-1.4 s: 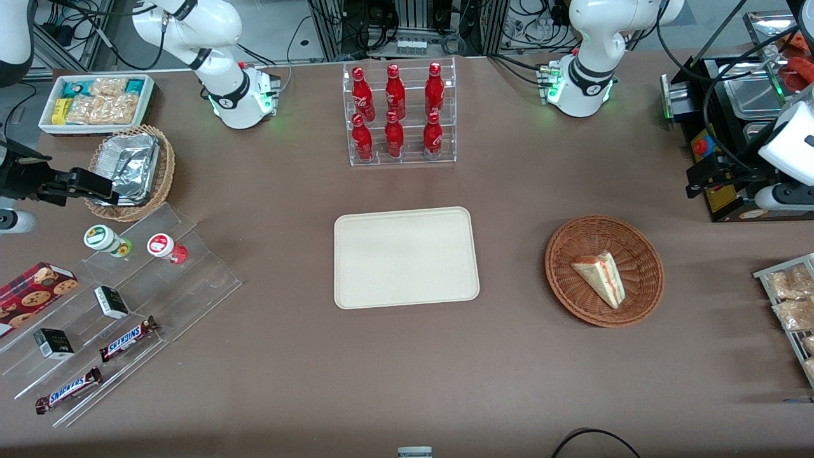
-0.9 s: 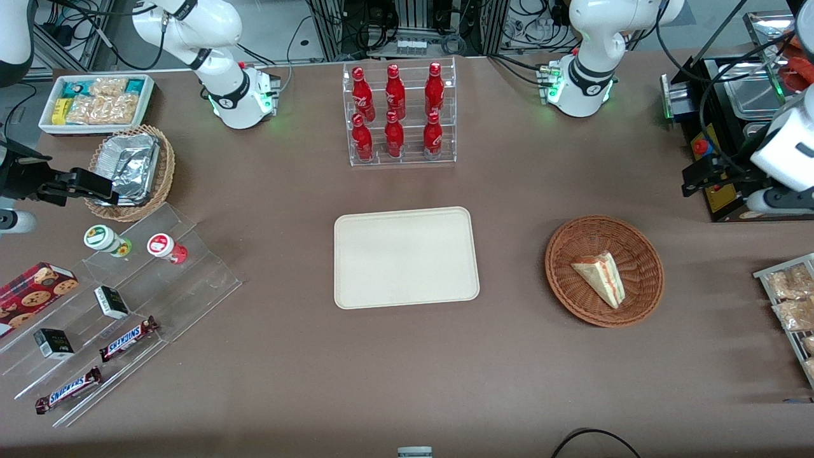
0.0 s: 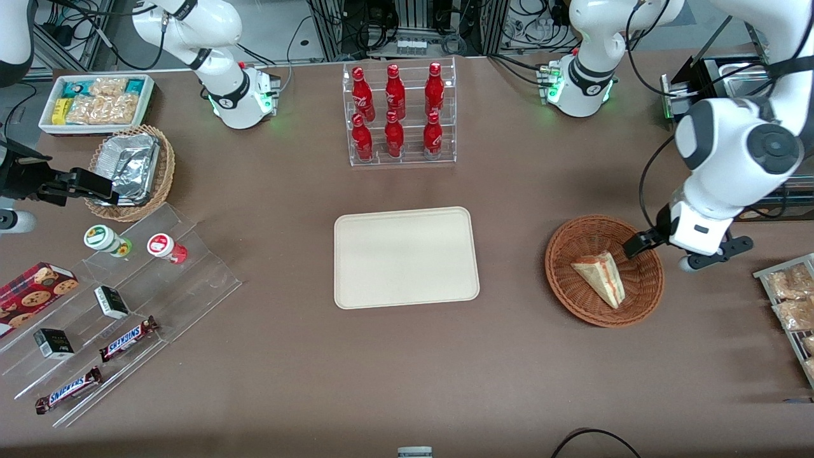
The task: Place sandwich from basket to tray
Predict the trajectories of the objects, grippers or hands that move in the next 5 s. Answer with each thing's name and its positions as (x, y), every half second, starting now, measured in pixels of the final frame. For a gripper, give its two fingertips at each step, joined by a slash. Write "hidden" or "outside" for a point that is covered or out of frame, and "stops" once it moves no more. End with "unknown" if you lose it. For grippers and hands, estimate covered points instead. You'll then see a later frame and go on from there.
triangular sandwich: (602, 276) (602, 276) (602, 276) (602, 276) (604, 274) (605, 265) (534, 262) (460, 259) (419, 258) (409, 255) (408, 254)
gripper: (629, 256)/(663, 242) (602, 267)/(631, 249) (591, 271)/(618, 254) (586, 278)/(612, 261) (596, 276)/(607, 268) (606, 255)/(615, 250) (526, 243)/(535, 241) (454, 246)/(462, 246) (411, 253)/(419, 253) (405, 246)/(412, 246) (399, 247)/(418, 246)

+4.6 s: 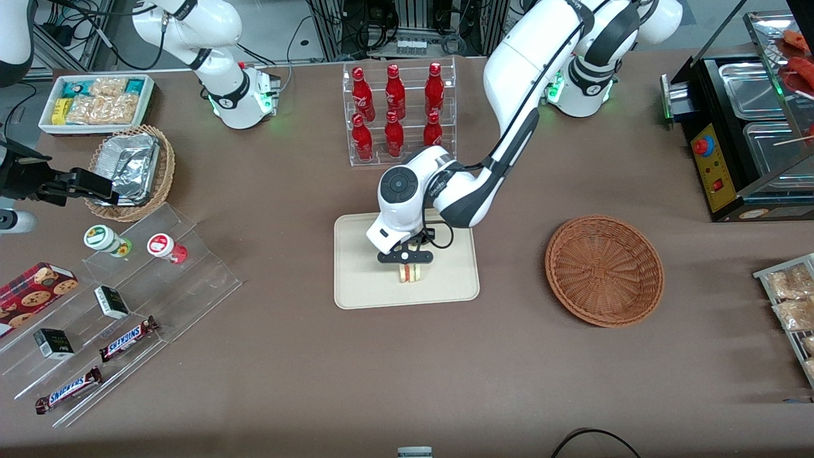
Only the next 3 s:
gripper: (405, 246)/(413, 246) (394, 247)/(420, 247) (423, 253)/(463, 246) (539, 228)/(585, 220) (624, 211)/(675, 209) (650, 200)/(703, 201) (681, 188)/(735, 188)

